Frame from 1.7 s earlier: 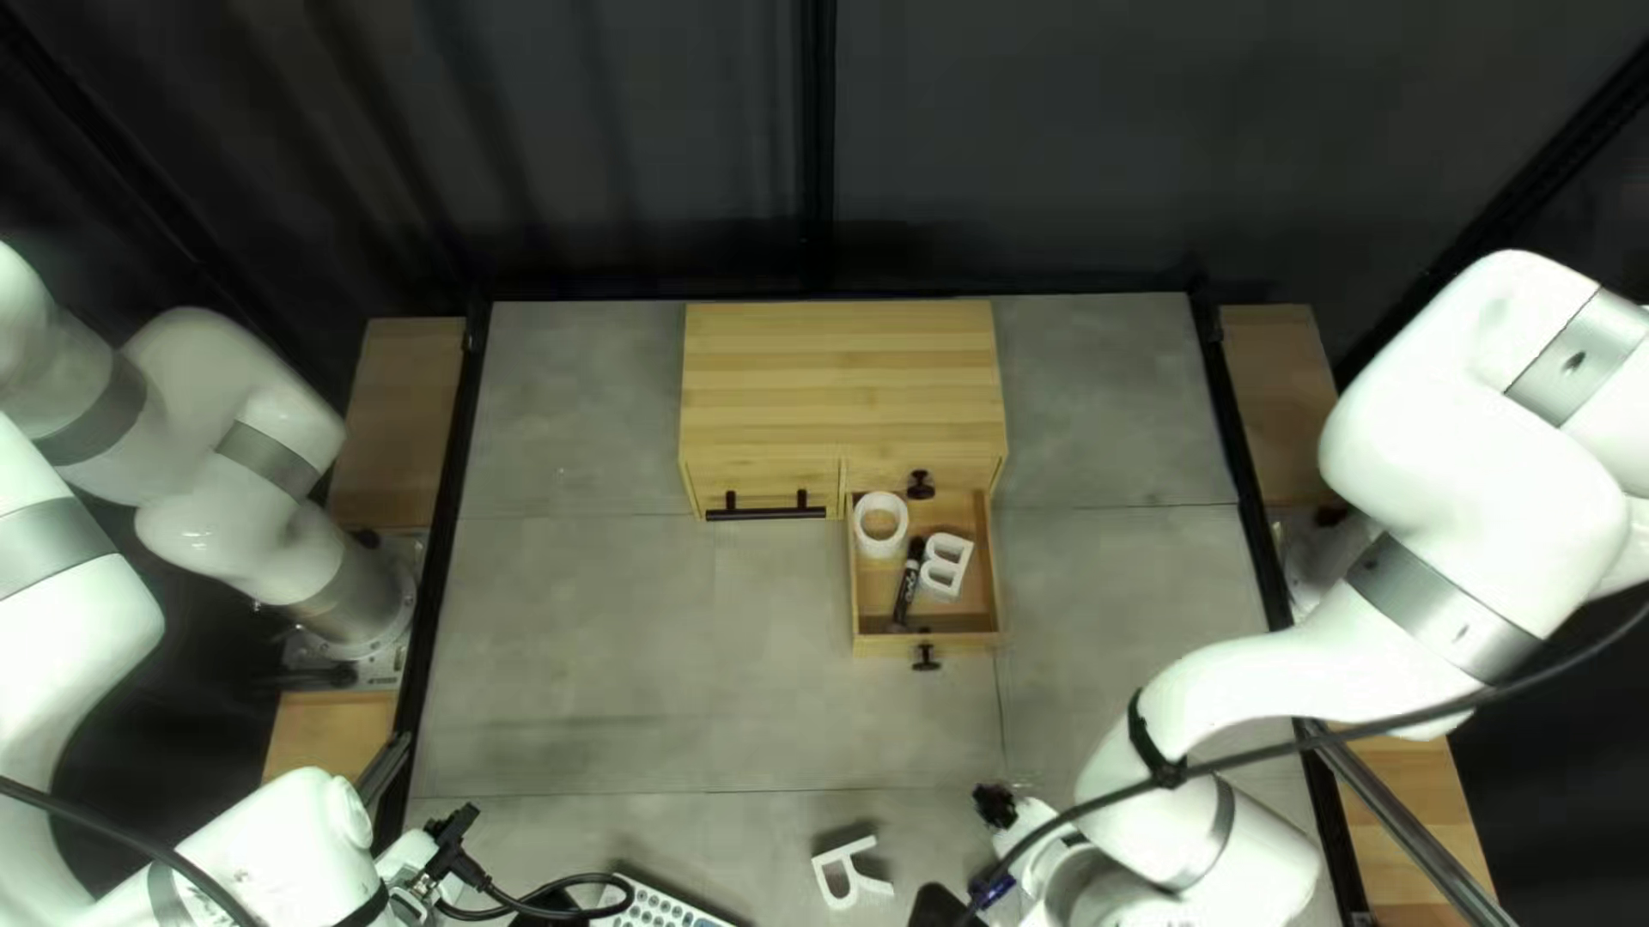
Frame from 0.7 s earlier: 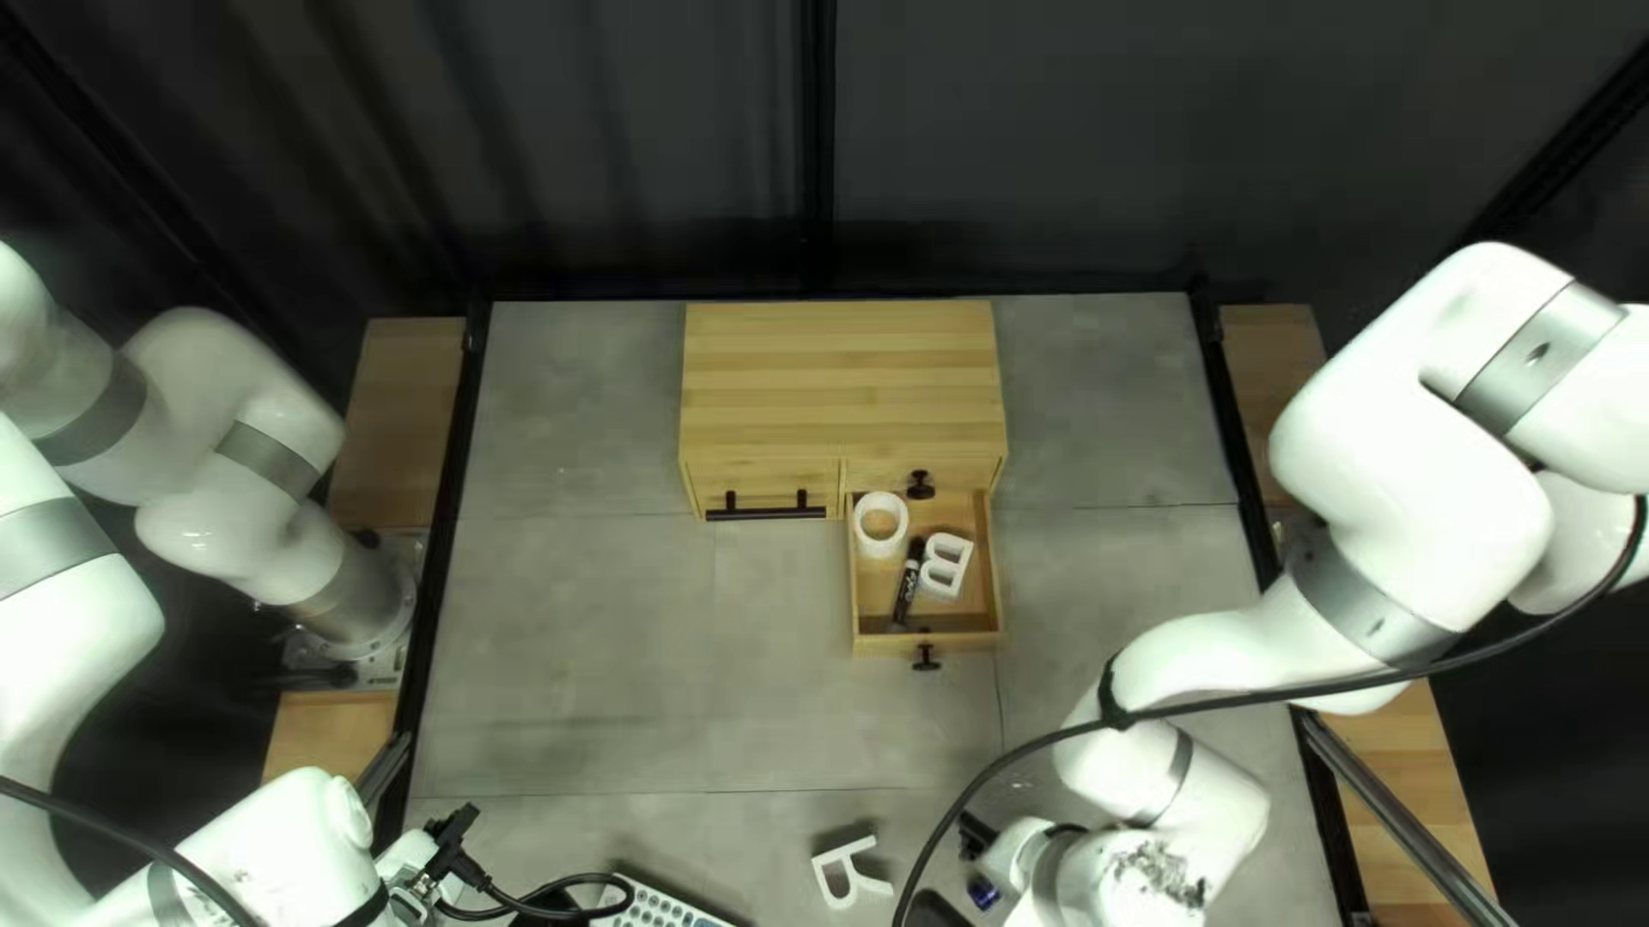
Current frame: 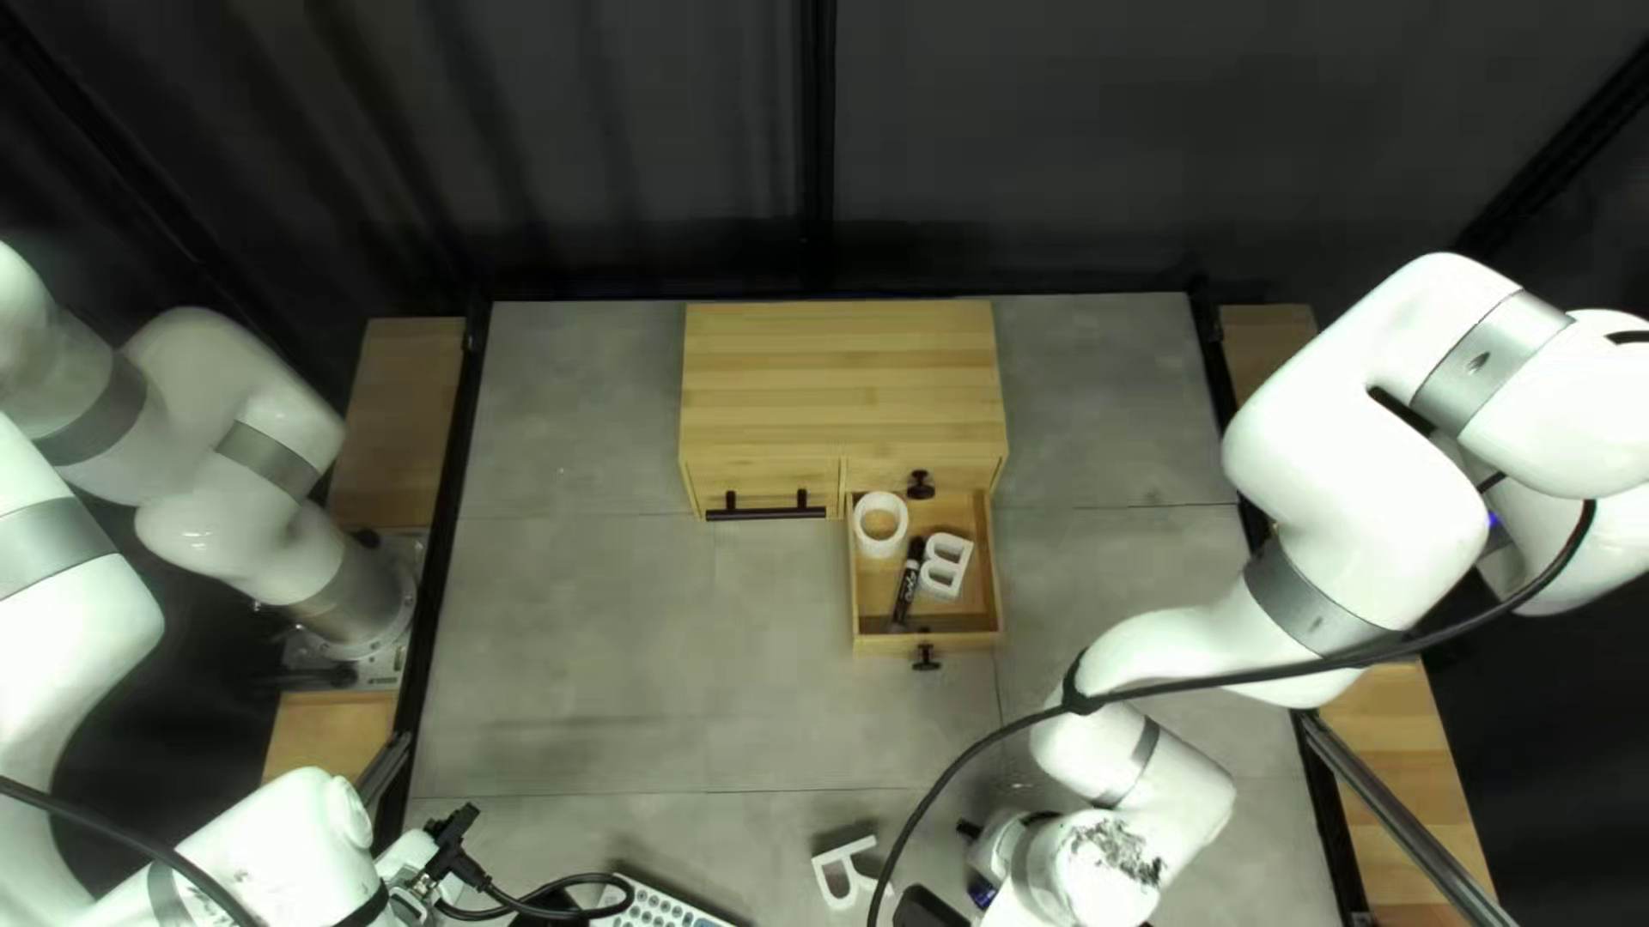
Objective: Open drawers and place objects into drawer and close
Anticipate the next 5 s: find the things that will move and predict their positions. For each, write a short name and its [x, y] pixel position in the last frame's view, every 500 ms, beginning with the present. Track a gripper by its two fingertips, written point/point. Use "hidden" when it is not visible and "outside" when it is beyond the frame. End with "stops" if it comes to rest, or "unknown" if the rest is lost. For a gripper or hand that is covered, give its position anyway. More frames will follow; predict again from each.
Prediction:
dark blue tube: [997, 881] hidden hidden hidden hidden [889, 585] stops
right gripper: [982, 857]/[1010, 878] [1003, 779]/[1031, 796] [982, 699]/[1011, 713] [928, 618]/[956, 629] [888, 575]/[929, 591] [859, 561]/[924, 588] [870, 623]/[961, 645] [887, 663]/[982, 676] [898, 680]/[993, 683] stops

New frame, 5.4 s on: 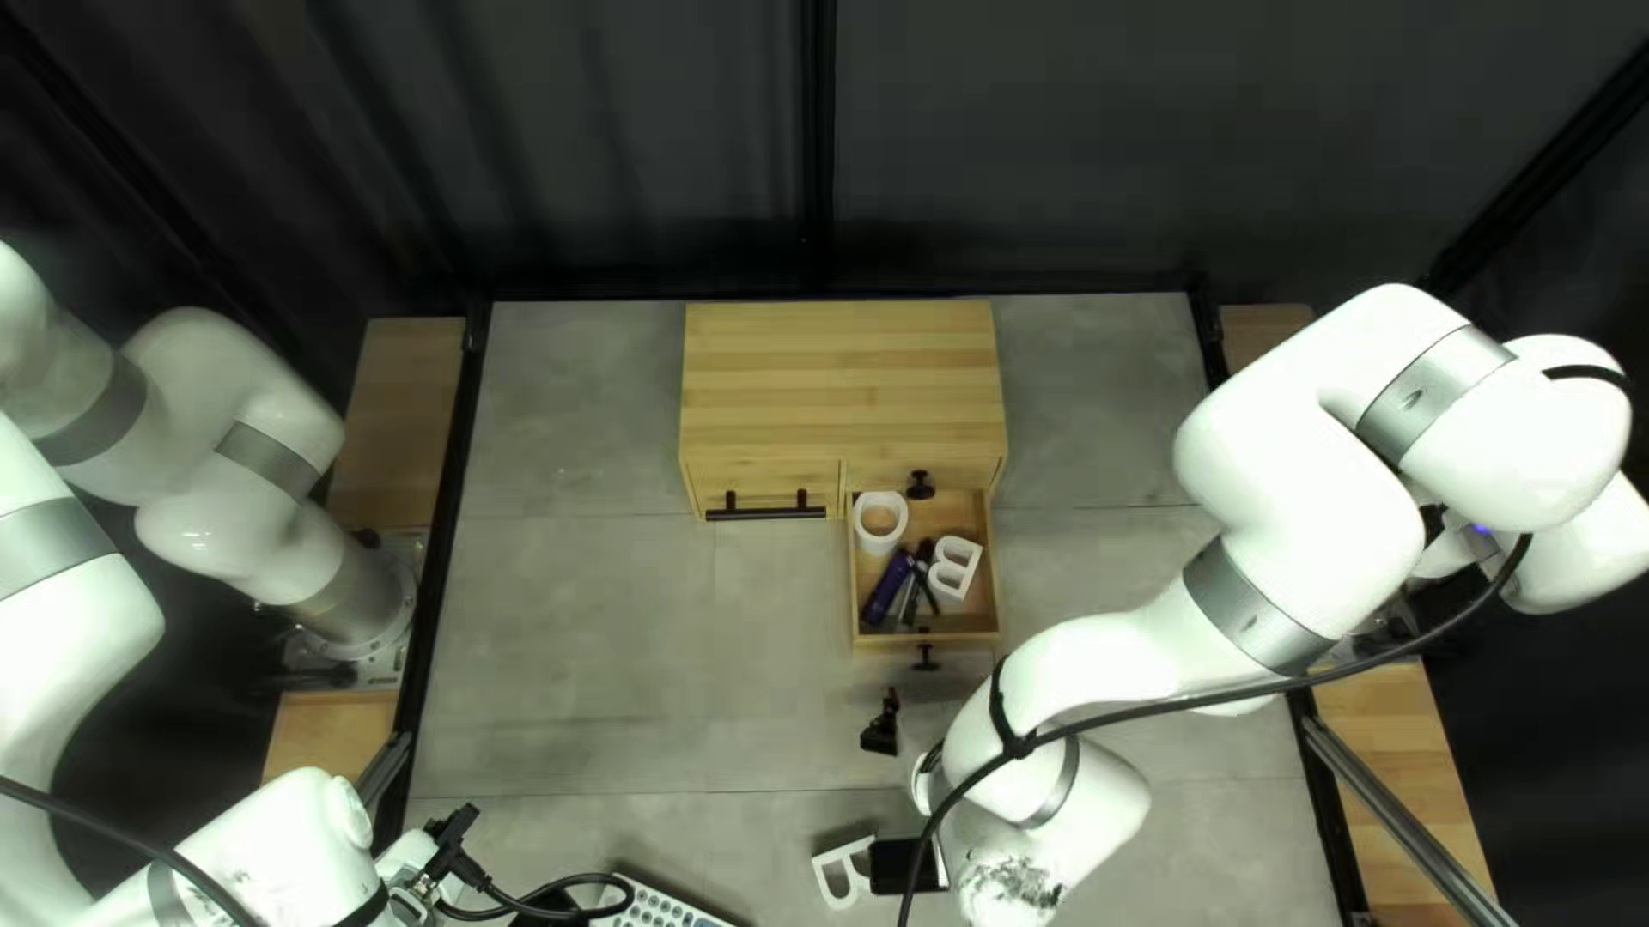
dark blue tube: [886, 590] [886, 590] [886, 590] [886, 588] [886, 584] [885, 575] [885, 566] [886, 557] stops
wooden drawer with black knob: [925, 572] [925, 572] [925, 572] [925, 570] [925, 566] [922, 559] [921, 550] [925, 542] stops
white tape roll: [881, 523] [881, 523] [881, 523] [881, 522] [879, 517] [879, 510] [879, 502] [879, 495] stops
white letter B: [953, 566] [953, 566] [953, 566] [953, 565] [953, 561] [952, 553] [952, 545] [953, 537] stops
black marker pen: [917, 582] [917, 582] [917, 582] [917, 581] [917, 576] [916, 569] [915, 562] [915, 555] stops
right gripper: [891, 690]/[987, 688] [895, 670]/[990, 666] [895, 664]/[991, 656] [891, 659]/[987, 652] [891, 648]/[987, 643] [890, 638]/[985, 631] [890, 627]/[985, 620] [891, 616]/[986, 611] [888, 608]/[984, 603] stops

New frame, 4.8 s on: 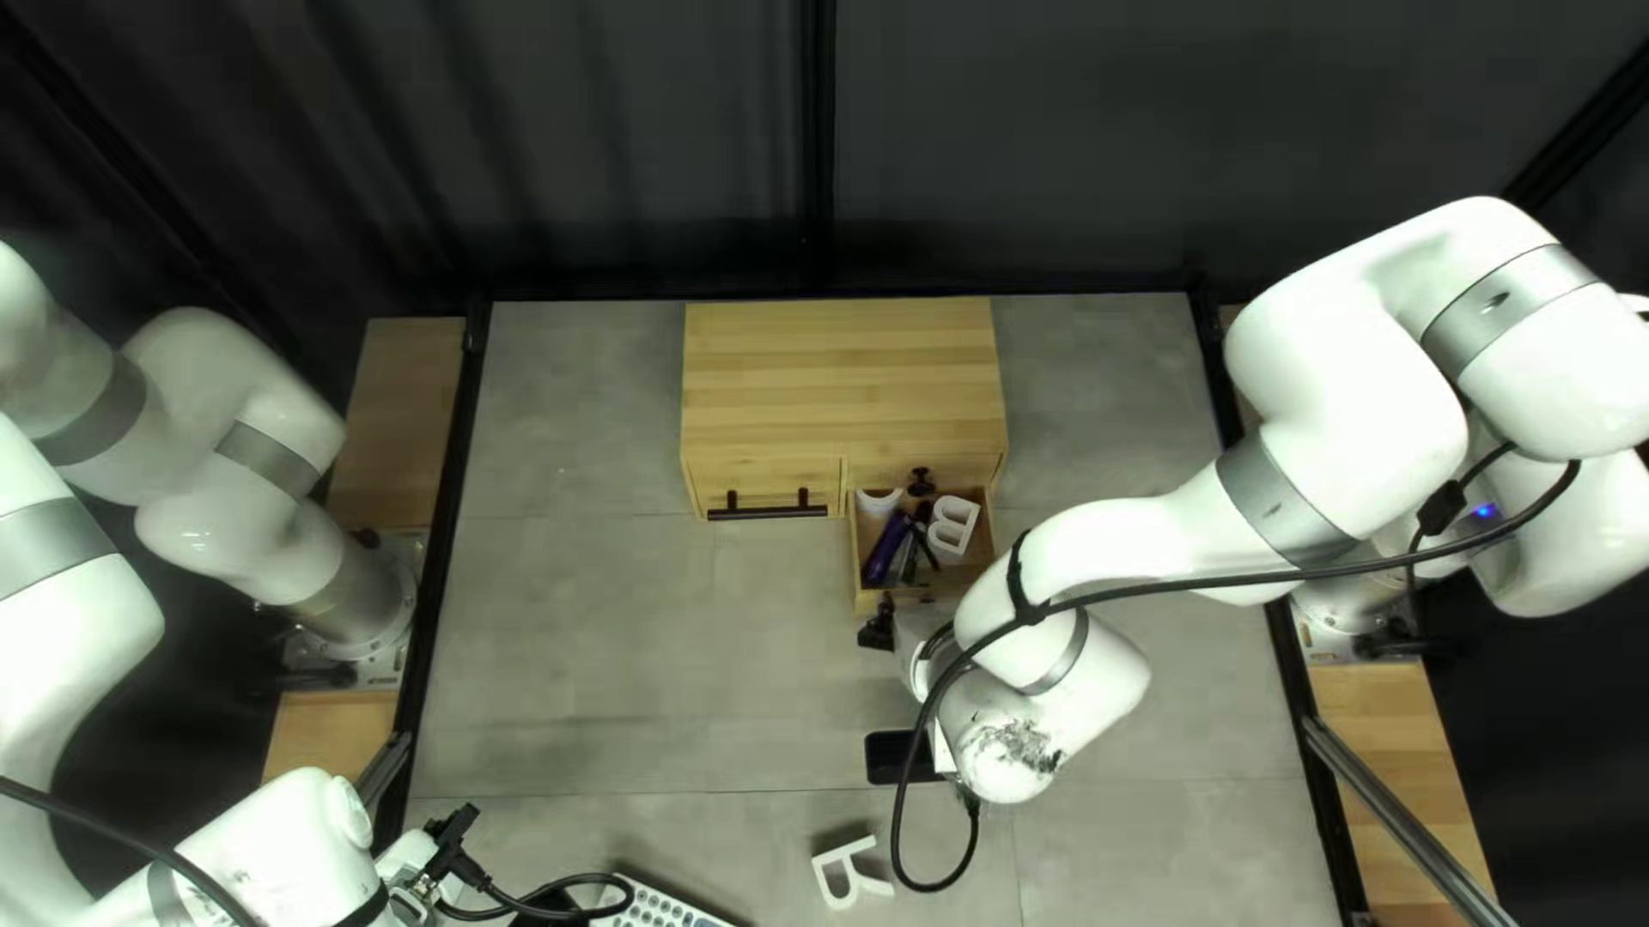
right gripper: [886, 597]/[982, 592] [886, 605]/[982, 600] [889, 651]/[984, 644] [889, 630]/[984, 625] [889, 610]/[984, 605] [888, 601]/[984, 596] [886, 596]/[981, 591] [884, 589]/[980, 584] stops

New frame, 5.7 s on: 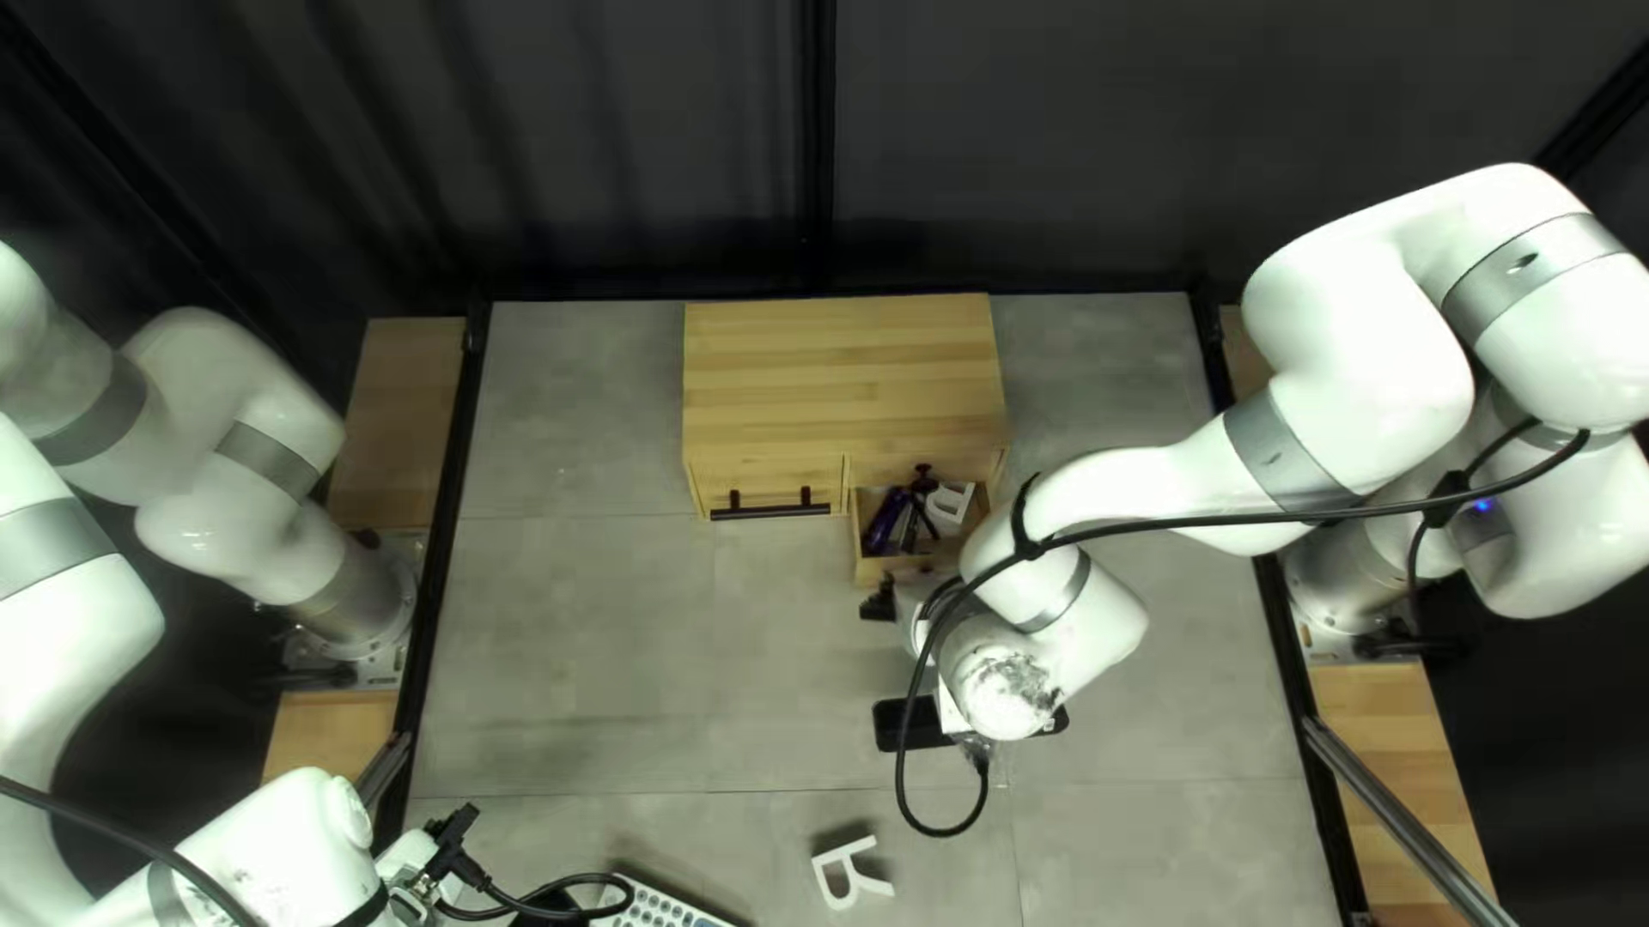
right gripper: [889, 577]/[984, 569] [908, 597]/[1000, 585] [912, 596]/[1002, 574] [909, 591]/[999, 571] [903, 588]/[993, 567] [904, 581]/[994, 560] [904, 576]/[995, 557] [891, 577]/[983, 564] [863, 581]/[956, 574] [847, 578]/[940, 571] [842, 572]/[935, 561]

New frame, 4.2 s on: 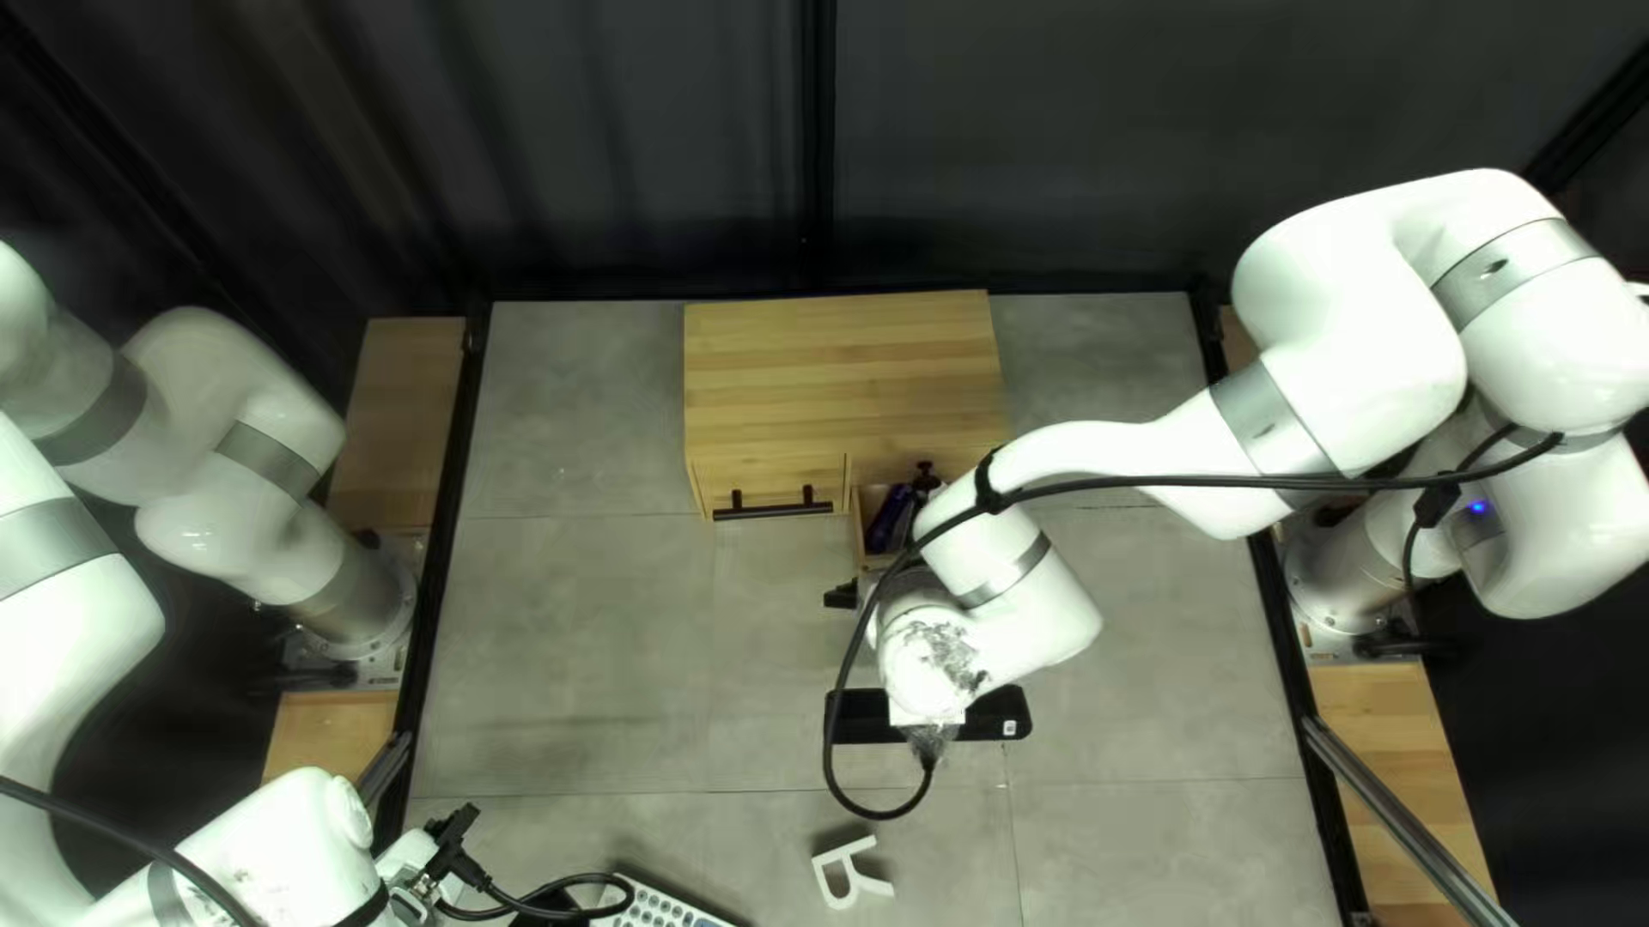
right gripper: [850, 582]/[943, 577] [845, 576]/[938, 567] [840, 570]/[932, 561] stops

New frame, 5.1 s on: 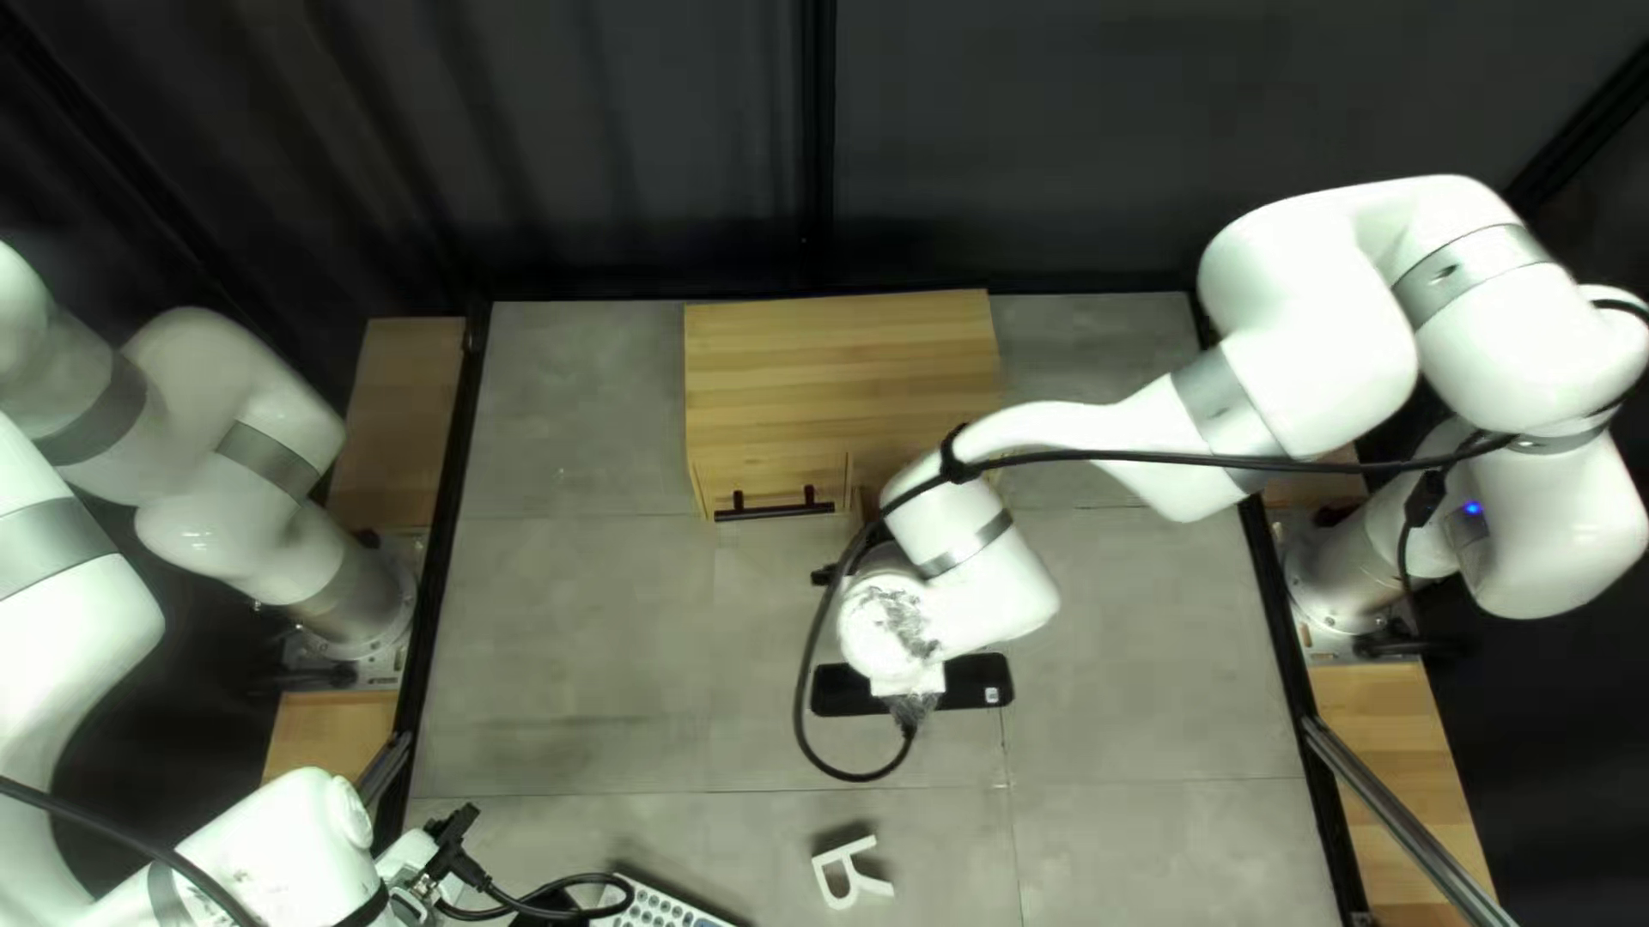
right gripper: [837, 566]/[930, 556] [905, 586]/[996, 565] [931, 563]/[1021, 540] [931, 557]/[1019, 534] [930, 551]/[1018, 528] [928, 548]/[1015, 525] [928, 546]/[1015, 523] [928, 544]/[1015, 520] [924, 543]/[1011, 520] [925, 546]/[1012, 522] [916, 570]/[1006, 553]

